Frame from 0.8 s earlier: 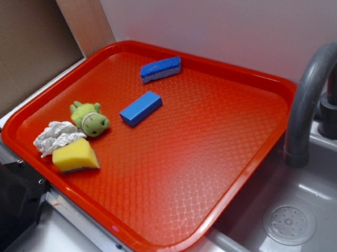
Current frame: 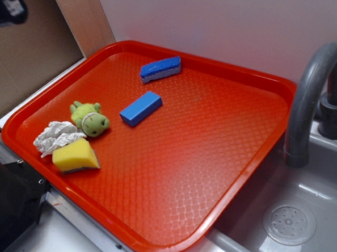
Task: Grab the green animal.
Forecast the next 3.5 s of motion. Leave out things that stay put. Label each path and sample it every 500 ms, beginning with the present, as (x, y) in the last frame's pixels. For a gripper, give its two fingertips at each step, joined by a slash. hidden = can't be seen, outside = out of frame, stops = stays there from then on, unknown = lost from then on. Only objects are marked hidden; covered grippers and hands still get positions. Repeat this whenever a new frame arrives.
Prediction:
green plush animal: (90, 119) (90, 119) (90, 119) (90, 119) (94, 118) (93, 120) (74, 92) (64, 40)
robot's right gripper: outside/(12, 19) (19, 59)/(62, 47) (52, 79)/(91, 61) (63, 108)/(100, 94) (69, 125)/(105, 114) (79, 124)/(105, 116) (68, 92)/(94, 88) (72, 32)/(93, 32)

